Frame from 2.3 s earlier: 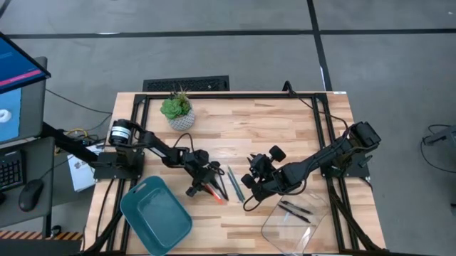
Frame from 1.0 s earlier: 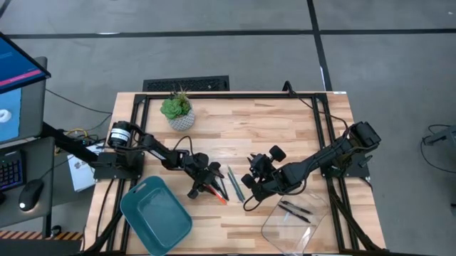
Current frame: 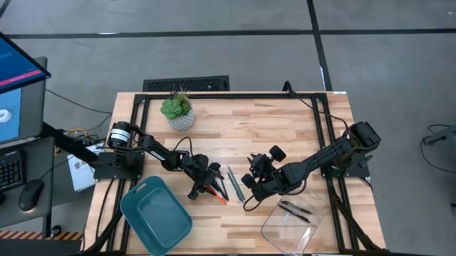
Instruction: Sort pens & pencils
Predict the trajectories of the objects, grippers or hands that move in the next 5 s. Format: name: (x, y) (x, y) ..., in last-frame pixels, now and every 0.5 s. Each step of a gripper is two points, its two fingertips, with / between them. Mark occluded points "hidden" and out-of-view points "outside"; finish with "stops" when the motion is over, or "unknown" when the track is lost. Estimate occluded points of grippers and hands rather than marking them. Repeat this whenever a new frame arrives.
orange pencil: (213, 191) (213, 192) (212, 193) (212, 193) (212, 193) (212, 193) (212, 193) (211, 190) (209, 185) (207, 179) (204, 173)
robot's left gripper: (215, 194)/(212, 198) (215, 194)/(212, 198) (214, 196)/(213, 197) (214, 195)/(214, 196) (216, 195)/(215, 196) (216, 195)/(215, 196) (216, 195)/(215, 196) (216, 192)/(216, 193) (214, 190)/(214, 190) (217, 190)/(217, 190) (213, 180)/(213, 180)
robot's right gripper: (248, 157)/(251, 154) (248, 157)/(251, 154) (248, 157)/(251, 154) (248, 157)/(251, 154) (248, 157)/(251, 154) (249, 154)/(252, 151) (253, 151)/(257, 147) (256, 152)/(259, 148) stops

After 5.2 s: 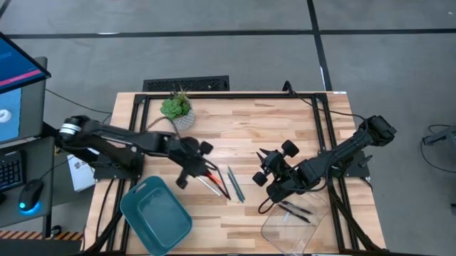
orange pencil: (203, 171) (190, 184) (180, 195) (172, 204) (165, 213) (163, 214) (163, 212) (163, 211) (168, 211) stops
robot's left gripper: (209, 174)/(209, 174) (196, 182)/(196, 182) (177, 213)/(177, 213) (168, 224)/(168, 225) (167, 220)/(167, 220) (166, 213)/(166, 213) (166, 214)/(166, 215) (167, 213)/(166, 214) (168, 213)/(167, 215) (168, 215)/(167, 217) (181, 196)/(181, 198)

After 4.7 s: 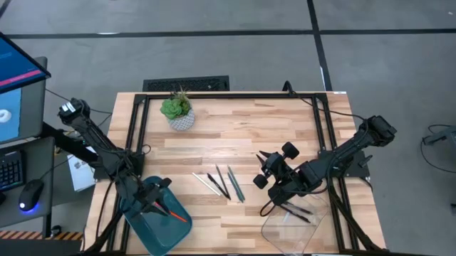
robot's left gripper: (170, 213)/(169, 215) (182, 195)/(181, 197) (190, 173)/(190, 175) (196, 185)/(195, 187) (200, 179)/(199, 180) (201, 172)/(200, 175) (201, 174)/(199, 177) (207, 175)/(205, 177) (209, 177)/(208, 179) (211, 172)/(210, 174) (210, 178)/(209, 180)

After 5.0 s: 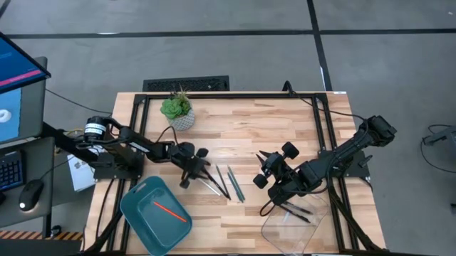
robot's left gripper: (210, 177)/(209, 179) (207, 184)/(206, 187) (208, 179)/(207, 182) (207, 182)/(205, 184) (207, 181)/(205, 184) (207, 182)/(205, 184) (208, 182)/(206, 185) (208, 181)/(206, 183) (210, 184)/(208, 187) stops

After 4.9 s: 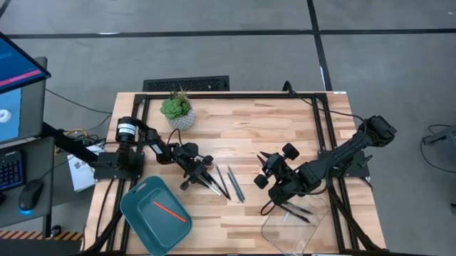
white pencil: (207, 184) (207, 184) (208, 184) (208, 184) (208, 184) (209, 184) (206, 181) (195, 177) (181, 187) (173, 197) (168, 201)
robot's left gripper: (210, 187)/(208, 189) (212, 187)/(209, 190) (210, 189)/(210, 189) (210, 189)/(210, 189) (212, 188)/(212, 188) (214, 188)/(213, 188) (212, 185)/(212, 185) (202, 175)/(202, 175) (183, 193)/(183, 193) (176, 203)/(176, 203) (166, 204)/(166, 204)

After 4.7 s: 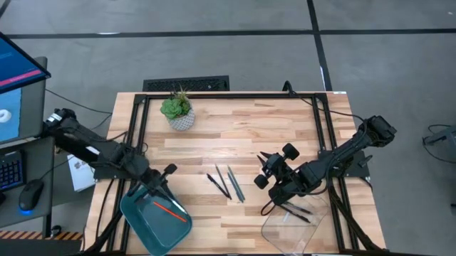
white pencil: (170, 199) (166, 202) (162, 205) (165, 207) stops
robot's left gripper: (172, 200)/(172, 201) (165, 207)/(165, 207) (165, 208)/(165, 208) (167, 206)/(165, 208) (181, 177)/(181, 179) (189, 150)/(190, 151) (200, 158)/(200, 160) (207, 178)/(206, 179) (212, 180)/(211, 182) (213, 178)/(213, 180) (215, 182)/(214, 184)

